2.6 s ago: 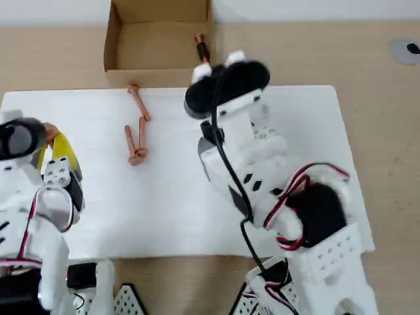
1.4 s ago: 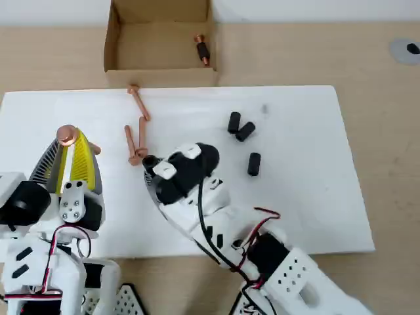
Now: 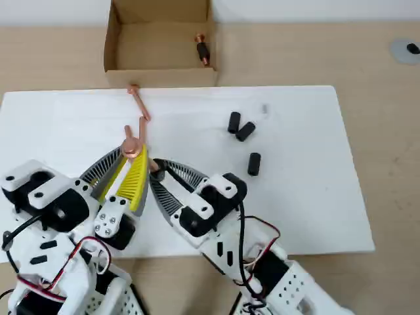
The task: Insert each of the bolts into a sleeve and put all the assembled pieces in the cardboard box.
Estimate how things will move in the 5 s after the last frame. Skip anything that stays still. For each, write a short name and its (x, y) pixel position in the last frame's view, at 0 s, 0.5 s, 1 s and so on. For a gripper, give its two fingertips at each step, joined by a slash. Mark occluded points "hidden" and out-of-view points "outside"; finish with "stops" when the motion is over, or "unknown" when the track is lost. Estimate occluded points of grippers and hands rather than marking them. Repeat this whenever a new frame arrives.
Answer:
copper bolt: (142, 156) (146, 152) (149, 151) (152, 151) (154, 152) hidden hidden hidden (130, 219) stops
black sleeve: (157, 170) (158, 170) (159, 170) (158, 170) (159, 172) (158, 172) (157, 173) (171, 162) (185, 151) (194, 144) (195, 142)
left gripper: (128, 146)/(143, 144) (133, 141)/(148, 139) (137, 139)/(152, 138) (141, 139)/(156, 140) (143, 139)/(157, 141) (137, 145)/(149, 147) (131, 150)/(142, 152) (130, 165)/(147, 166) (129, 180)/(152, 181) (121, 195)/(146, 197) (123, 204)/(144, 208)
right gripper: (150, 175)/(161, 160) (152, 175)/(162, 160) (152, 176)/(163, 160) (152, 176)/(163, 161) (153, 177)/(164, 163) (151, 178)/(163, 163) (150, 178)/(163, 164) (163, 167)/(177, 154) (176, 155)/(191, 144) (185, 147)/(200, 137) (186, 146)/(201, 136)

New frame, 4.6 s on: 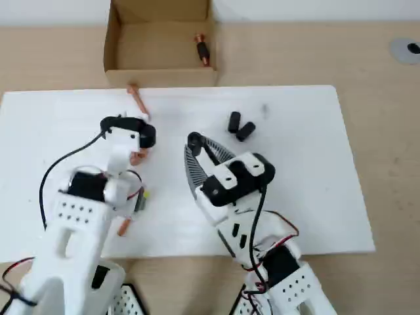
copper bolt: (130, 219) (130, 219) (130, 219) (125, 194) (121, 140) (132, 143) (151, 159) (153, 161) (153, 150) (156, 151) (159, 153)
black sleeve: (195, 142) (195, 142) (195, 142) (195, 142) (184, 149) (169, 162) stops
left gripper: (118, 198)/(143, 200) (125, 205)/(144, 209) (130, 208)/(140, 212) (123, 181)/(133, 184) (112, 131)/(124, 129) (119, 131)/(132, 129) (135, 150)/(152, 146) (136, 151)/(154, 148) (137, 141)/(155, 137) (142, 142)/(159, 140) (146, 143)/(162, 142)
right gripper: (186, 146)/(201, 136) (186, 146)/(201, 136) (186, 146)/(201, 136) (186, 146)/(201, 136) (176, 154)/(190, 142) (161, 167)/(176, 154) stops

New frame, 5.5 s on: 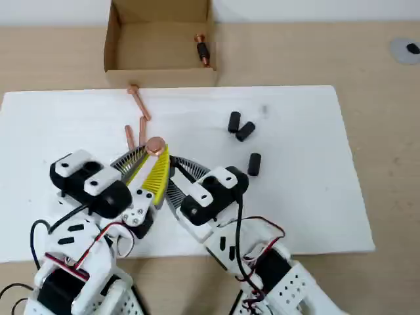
copper bolt: (161, 154) (186, 144) (210, 133) (227, 112) hidden hidden hidden hidden hidden (196, 59) (196, 59)
black sleeve: (169, 164) (191, 150) (213, 137) (228, 115) hidden hidden hidden hidden hidden (199, 65) (199, 65)
left gripper: (150, 144)/(166, 144) (127, 146)/(142, 145) (103, 148)/(117, 146) (83, 150)/(91, 149) (74, 155)/(80, 154) (70, 158)/(77, 157) (70, 159)/(77, 158) (70, 146)/(80, 145) (69, 125)/(86, 125) (73, 107)/(94, 107) (93, 102)/(113, 98)
right gripper: (161, 169)/(175, 156) (181, 154)/(197, 143) (201, 139)/(219, 130) (215, 117)/(233, 110) (194, 73)/(210, 67) (191, 58)/(205, 54) (194, 64)/(209, 60) (198, 67)/(214, 63) (205, 68)/(223, 64) (215, 74)/(234, 70) (234, 99)/(256, 94)

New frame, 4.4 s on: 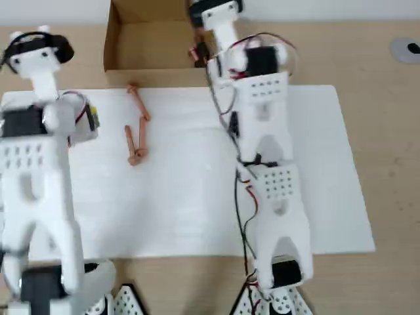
copper bolt: (139, 102) (139, 102) (139, 102) (139, 102) (139, 102) (135, 84) (131, 66) (120, 102) (110, 135) (106, 131) (103, 130)
black sleeve: (254, 164) (254, 164) (254, 164) (254, 164) (254, 164) (254, 164) (254, 164) (254, 164) hidden hidden (259, 145)
left gripper: (69, 108)/(91, 108) (89, 103)/(109, 99) (108, 97)/(128, 91) (123, 95)/(140, 88) (129, 98)/(139, 93) (127, 78)/(137, 74) (125, 57)/(136, 54) (114, 90)/(126, 88) (104, 121)/(116, 119) (100, 120)/(112, 118) (97, 119)/(110, 118)
right gripper: (211, 69)/(230, 65) (230, 94)/(252, 89) (249, 118)/(274, 113) (260, 140)/(287, 134) (261, 156)/(289, 150) (260, 154)/(287, 150) (258, 151)/(286, 150) (251, 152)/(281, 152) (250, 166)/(281, 164) (249, 162)/(269, 160) (252, 146)/(266, 143)

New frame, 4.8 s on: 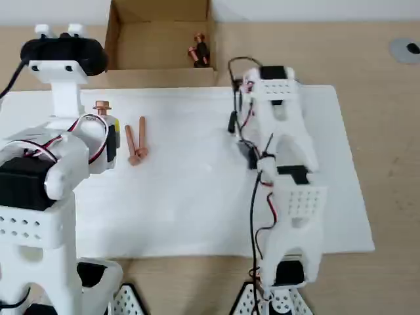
copper bolt: (104, 129) (103, 130) (95, 127) (67, 136) (58, 141) (68, 123) (96, 123) (115, 132) (132, 143) (145, 152) (135, 162)
black sleeve: (255, 158) (264, 125) (251, 156) (213, 127) hidden (196, 138) (167, 162) (159, 172) (159, 176) (158, 180) (158, 180)
left gripper: (97, 119)/(110, 117) (96, 119)/(110, 118) (88, 120)/(102, 119) (61, 136)/(75, 134) (52, 143)/(68, 137) (62, 125)/(77, 118) (89, 126)/(106, 121) (108, 134)/(125, 133) (124, 143)/(140, 145) (136, 150)/(154, 154) (127, 162)/(146, 163)
right gripper: (248, 159)/(262, 157) (257, 125)/(272, 123) (243, 157)/(259, 153) (204, 133)/(220, 124) (209, 131)/(224, 120) (189, 140)/(204, 125) (156, 166)/(169, 151) (149, 176)/(161, 161) (150, 181)/(161, 166) (150, 185)/(161, 170) (150, 185)/(161, 170)

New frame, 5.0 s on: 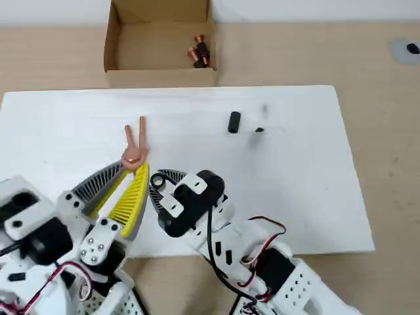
copper bolt: (135, 162) (144, 167) (157, 159) (150, 148) (153, 147) (161, 140) (161, 141) (165, 150) (165, 148) (166, 151) (170, 154)
black sleeve: (158, 180) (159, 180) hidden (159, 180) (163, 177) hidden hidden (182, 161) (182, 157) (179, 154) (177, 153)
left gripper: (127, 162)/(146, 163) (136, 167)/(153, 169) (150, 159)/(165, 161) (144, 150)/(159, 149) (147, 148)/(161, 148) (155, 140)/(168, 141) (154, 140)/(167, 141) (153, 148)/(169, 148) (152, 148)/(169, 149) (151, 152)/(169, 151) (154, 156)/(173, 154)
right gripper: (150, 185)/(161, 170) (150, 185)/(161, 170) (150, 185)/(161, 170) (150, 185)/(161, 170) (155, 181)/(166, 165) (156, 180)/(167, 165) (159, 177)/(170, 162) (173, 164)/(183, 151) (173, 158)/(184, 146) (172, 157)/(183, 143) (171, 157)/(182, 142)

